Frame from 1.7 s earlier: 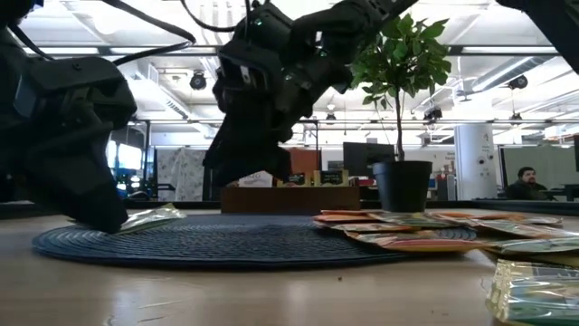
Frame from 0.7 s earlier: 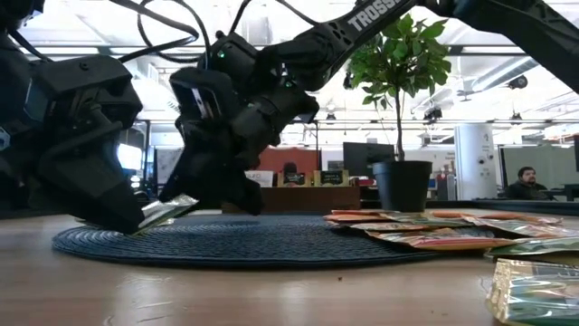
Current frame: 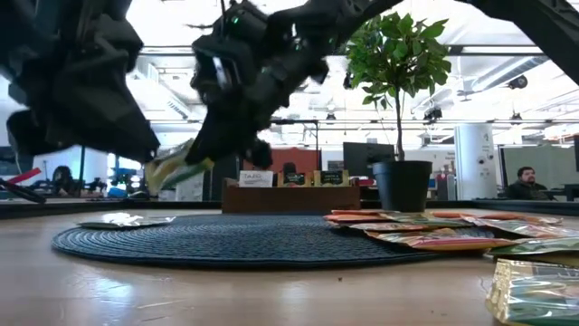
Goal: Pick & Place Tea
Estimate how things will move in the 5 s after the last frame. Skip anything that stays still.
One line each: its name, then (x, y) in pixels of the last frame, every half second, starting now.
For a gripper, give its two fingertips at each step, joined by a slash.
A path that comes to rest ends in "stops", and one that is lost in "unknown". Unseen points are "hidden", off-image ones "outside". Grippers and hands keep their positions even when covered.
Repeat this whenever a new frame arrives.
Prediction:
green and gold tea packet: (178, 168) (251, 126) (306, 135) (334, 156) (326, 170) (322, 176) (326, 181) (329, 186) (330, 182) stops
robot's left gripper: (148, 154)/(155, 143) (152, 110)/(159, 100) (145, 115)/(150, 105) (157, 105)/(160, 93) (159, 106)/(163, 95) (158, 107)/(162, 97) stops
robot's right gripper: (193, 160)/(193, 160) (256, 107)/(256, 107) (337, 139)/(337, 139) (340, 157)/(340, 157) (327, 171)/(327, 171) (327, 179)/(327, 179) (326, 184)/(331, 185) (327, 167)/(333, 169) (327, 143)/(334, 146) (319, 154)/(325, 156) (320, 164)/(325, 165)

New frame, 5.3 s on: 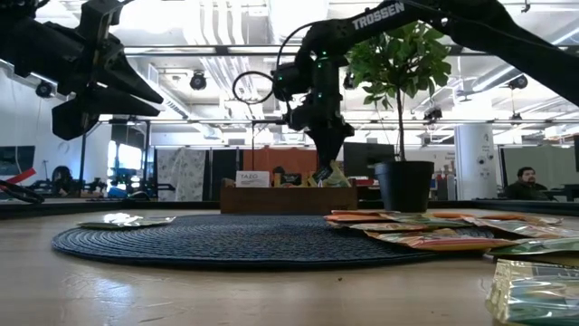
green and gold tea packet: (330, 180) (326, 171) (323, 161) (324, 166) (327, 179) (329, 185) (331, 190) (334, 191) stops
robot's right gripper: (326, 168)/(328, 169) (324, 149)/(324, 149) (322, 144)/(322, 144) (328, 156)/(328, 156) (330, 166)/(330, 166) (334, 171)/(334, 171) (343, 174)/(344, 174) (334, 160)/(334, 161) (335, 193)/(335, 193) (340, 202)/(340, 202) (326, 172)/(327, 172)

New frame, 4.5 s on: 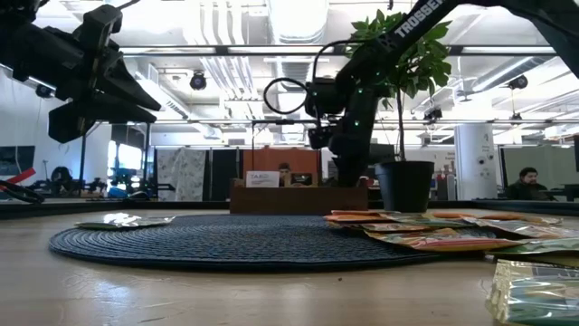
green and gold tea packet: (124, 221) (124, 221) (124, 221) (124, 221) (125, 219) (132, 214) (141, 214) (143, 212) (200, 179) (265, 162) (312, 171)
round dark blue placemat: (272, 239) (272, 239) (272, 239) (272, 239) (275, 239) (283, 238) (293, 237) (297, 237) stops
robot's left gripper: (155, 117)/(159, 107) (155, 117)/(159, 107) (153, 120)/(157, 111) (106, 159)/(109, 148) (85, 205)/(84, 196) (84, 240)/(83, 234) (99, 235)/(100, 229) (105, 232)/(107, 226) (114, 202)/(116, 196) (134, 174)/(137, 168) (136, 173)/(139, 167)
robot's right gripper: (340, 202)/(340, 202) (326, 172)/(327, 172) (334, 171)/(334, 171) (301, 148)/(303, 153) (241, 147)/(255, 167) (181, 181)/(200, 202) (163, 191)/(182, 210) (166, 199)/(172, 205) (202, 167)/(202, 167) (313, 146)/(313, 146) (338, 162)/(338, 162)

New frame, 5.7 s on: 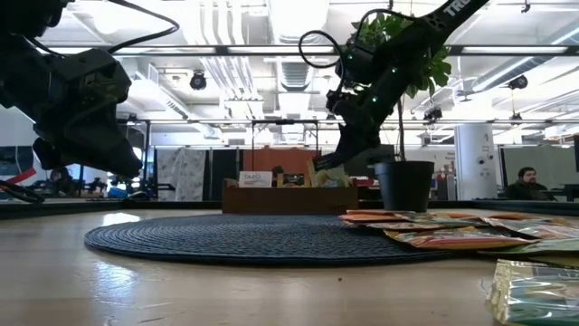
green and gold tea packet: (329, 179) (331, 184) (332, 188) (331, 192) (331, 192) (331, 192) (331, 192) (331, 192) hidden hidden hidden
robot's left gripper: (136, 173)/(140, 167) (135, 173)/(140, 167) (134, 175)/(138, 168) (137, 172)/(140, 166) (152, 155)/(152, 147) (182, 141)/(184, 129) (277, 136)/(279, 124) (401, 165)/(411, 157) (470, 210)/(488, 204) (465, 225)/(482, 221) (467, 222)/(484, 217)
robot's right gripper: (332, 167)/(332, 167) (339, 176)/(339, 177) (335, 162)/(339, 164) (392, 162)/(396, 167) (529, 184)/(534, 194) outside outside outside outside outside outside

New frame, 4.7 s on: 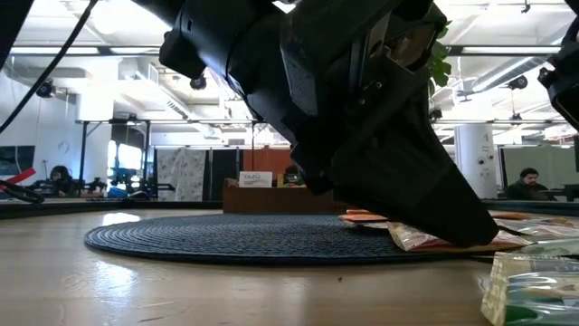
green and gold tea packet: (546, 252) (546, 251) (541, 243) (574, 196) (552, 139) (530, 83) (516, 66) (496, 72) (480, 90) hidden hidden
red and orange tea packet: (457, 237) (457, 237) (452, 234) (441, 235) stops
robot's left gripper: (465, 224)/(483, 219) (468, 221)/(485, 216) (467, 219)/(484, 214) (460, 104)/(476, 88) (469, 16)/outside (472, 14)/outside (457, 40)/(469, 19) (454, 43)/(457, 39) (434, 78)/(434, 78) outside outside
robot's right gripper: outside outside outside outside outside (551, 60)/(551, 60) (529, 39)/(529, 40) (506, 46)/(506, 46) (462, 10)/(459, 19) outside outside

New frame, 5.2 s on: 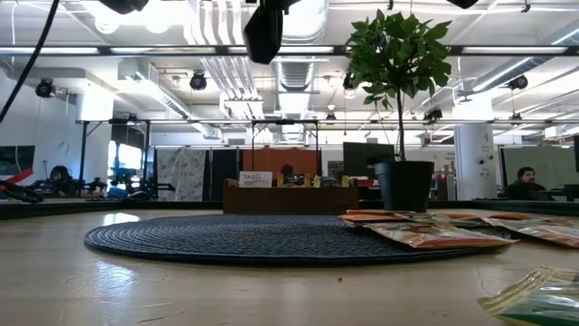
green and gold tea packet: hidden hidden (376, 9) (338, 99) (330, 139) (335, 157) (339, 173) (341, 183) (339, 187) stops
robot's left gripper: outside outside (331, 32)/(340, 13) (228, 93)/(239, 78) (173, 133)/(183, 118) (175, 130)/(185, 115) (176, 130)/(187, 116) (176, 130)/(187, 116) (176, 130)/(187, 116) (176, 130)/(187, 116) (175, 134)/(182, 119)
robot's right gripper: outside outside outside (344, 91)/(344, 91) (330, 130)/(330, 130) (334, 153)/(334, 153) (336, 163)/(336, 163) (338, 177)/(338, 177) (335, 170)/(334, 169) (329, 114)/(332, 122) (411, 118)/(413, 129)

